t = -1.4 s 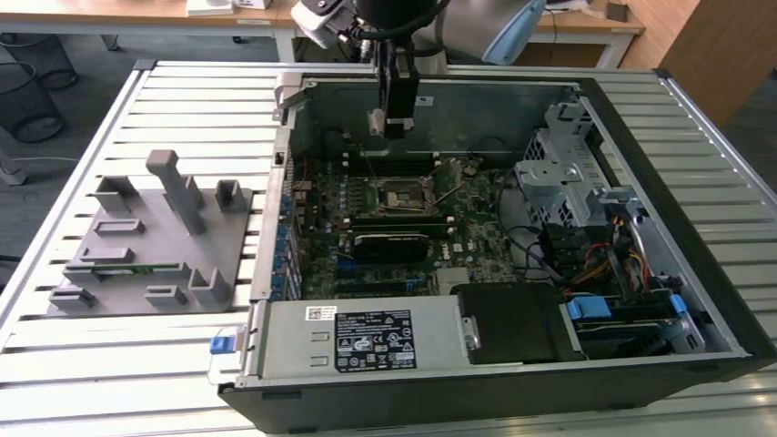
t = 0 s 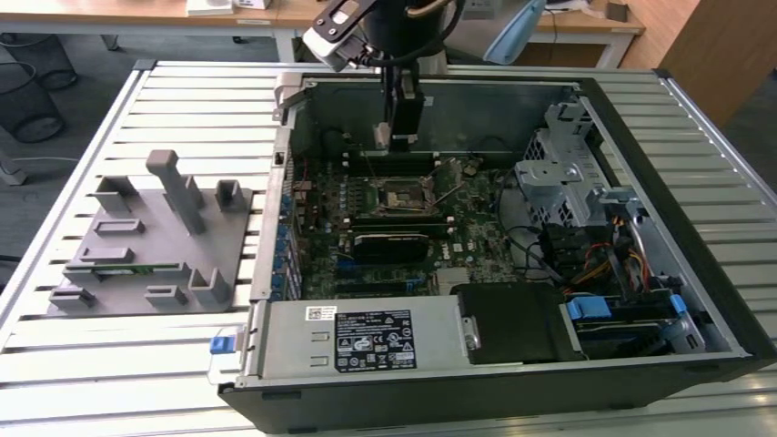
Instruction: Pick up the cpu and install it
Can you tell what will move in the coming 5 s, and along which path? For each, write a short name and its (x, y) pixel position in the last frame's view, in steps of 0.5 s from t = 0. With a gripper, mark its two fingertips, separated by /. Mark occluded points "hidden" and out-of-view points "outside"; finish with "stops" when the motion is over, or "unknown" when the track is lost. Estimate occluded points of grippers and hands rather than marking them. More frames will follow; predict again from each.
square silver CPU: (396, 136) (397, 140) (399, 143) (400, 147) (402, 151) (405, 154) (408, 156) (409, 159) (409, 164) stops
gripper: (396, 157)/(392, 134) (398, 160)/(393, 136) (399, 165)/(395, 141) (400, 169)/(396, 146) (402, 173)/(397, 150) (405, 175)/(401, 152) (408, 178)/(402, 155) (407, 181)/(402, 158) (407, 185)/(402, 162) (407, 189)/(403, 167) (407, 192)/(403, 170)

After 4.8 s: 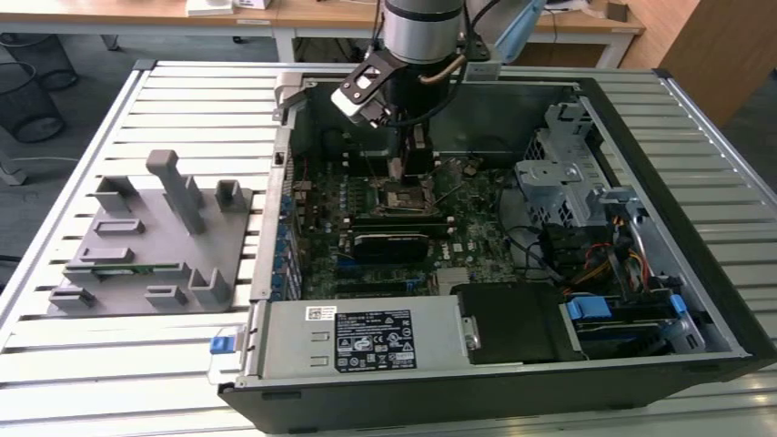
square silver CPU: (409, 169) (408, 171) (408, 173) (407, 176) (407, 178) (406, 181) (406, 183) (406, 186) stops
gripper: (407, 191)/(403, 168) (407, 194)/(403, 172) (406, 196)/(402, 174) (406, 198)/(402, 176) (406, 199)/(402, 177) (405, 201)/(401, 179) (404, 203)/(401, 181) (404, 206)/(401, 184) stops

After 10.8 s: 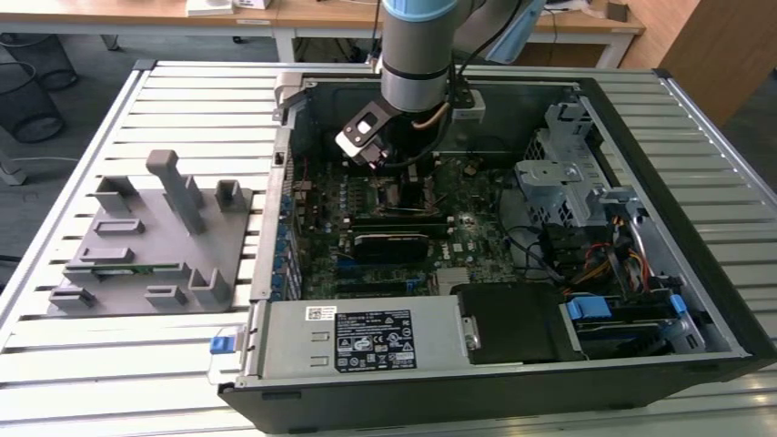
gripper: (403, 216)/(399, 191) (403, 216)/(399, 191) (403, 216)/(399, 191) (403, 215)/(399, 190) (403, 215)/(399, 190) (403, 215)/(399, 190) (403, 214)/(399, 189) (403, 211)/(400, 186) (403, 207)/(400, 185) (403, 201)/(401, 189) (402, 196)/(402, 192)

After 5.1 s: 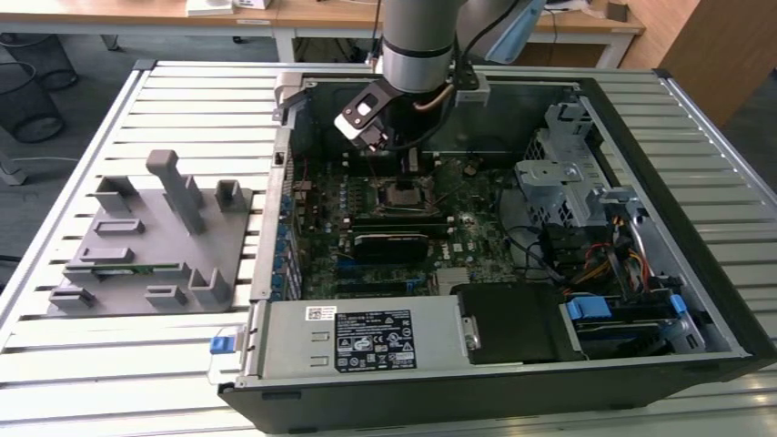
gripper: (402, 194)/(402, 193) (402, 192)/(402, 192) (402, 191)/(402, 190) (403, 189)/(402, 189) (403, 187)/(403, 186) (403, 183)/(403, 183) (404, 180)/(403, 180) (404, 179)/(404, 178) (404, 176)/(404, 176) (404, 169)/(404, 168) (405, 169)/(405, 169)

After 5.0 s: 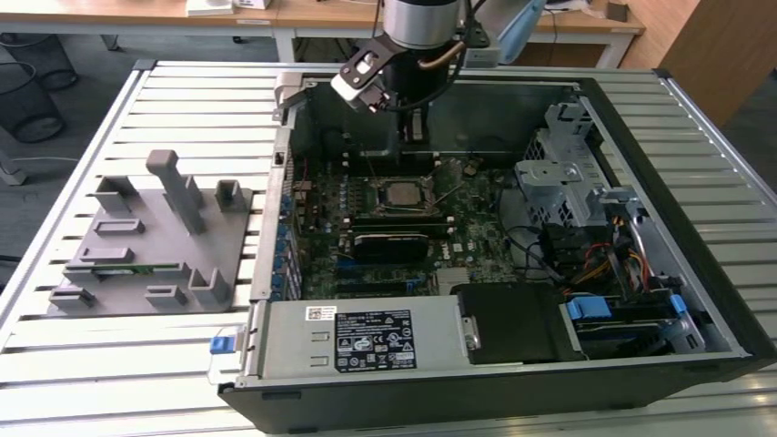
gripper: (405, 169)/(405, 169) (405, 171)/(405, 171) (412, 172)/(412, 171) (418, 172)/(418, 171) (425, 172)/(425, 171) (427, 173)/(427, 173) (428, 177)/(428, 177) (435, 177)/(435, 177) (444, 177)/(444, 177) (450, 177)/(450, 177) (457, 176)/(457, 176)

